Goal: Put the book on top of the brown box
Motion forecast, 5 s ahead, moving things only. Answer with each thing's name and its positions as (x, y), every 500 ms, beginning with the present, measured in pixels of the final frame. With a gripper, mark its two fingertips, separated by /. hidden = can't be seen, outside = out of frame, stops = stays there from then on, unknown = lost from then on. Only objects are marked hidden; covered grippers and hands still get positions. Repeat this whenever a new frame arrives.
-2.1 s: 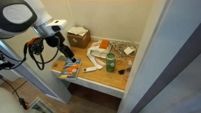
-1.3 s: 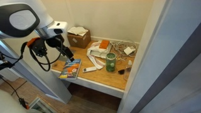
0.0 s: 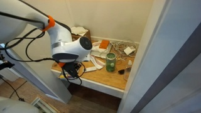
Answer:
colorful paperback book: (71, 69) (71, 69) (71, 69) (71, 69) (71, 69) (71, 69) (71, 69) (71, 69) (71, 69) (71, 68) (72, 64)
gripper: (73, 68)/(65, 61) (72, 78)/(65, 71) (71, 78)/(64, 71) (68, 80)/(60, 74) (68, 85)/(61, 79) (70, 82)/(65, 77) (70, 80)/(66, 75) (69, 79)/(65, 74) (68, 77)/(66, 74) (68, 77)/(67, 75) (69, 74)/(68, 72)

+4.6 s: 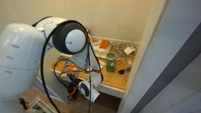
colorful paperback book: (71, 68) (72, 63) (72, 59) (72, 54) (71, 53) (72, 50) (75, 37) (74, 27) (75, 26) (76, 26) (77, 27)
gripper: (68, 76)/(67, 74) (70, 73)/(68, 71) (70, 66)/(69, 64) (70, 60)/(68, 58) (70, 61)/(68, 58) (70, 59)/(68, 56) (72, 45)/(71, 42) (70, 33)/(69, 29) (72, 30)/(71, 27) (73, 30)/(72, 27) (73, 33)/(72, 30)

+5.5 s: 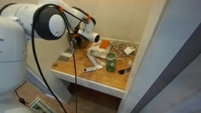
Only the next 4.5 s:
gripper: (74, 31)/(74, 28) (74, 32)/(73, 29) (73, 32)/(73, 29) (73, 34)/(72, 26) (72, 35)/(71, 27) (73, 35)/(71, 27) (76, 34)/(71, 27) (81, 32)/(73, 27) (84, 29)/(75, 28) (83, 30)/(74, 29)

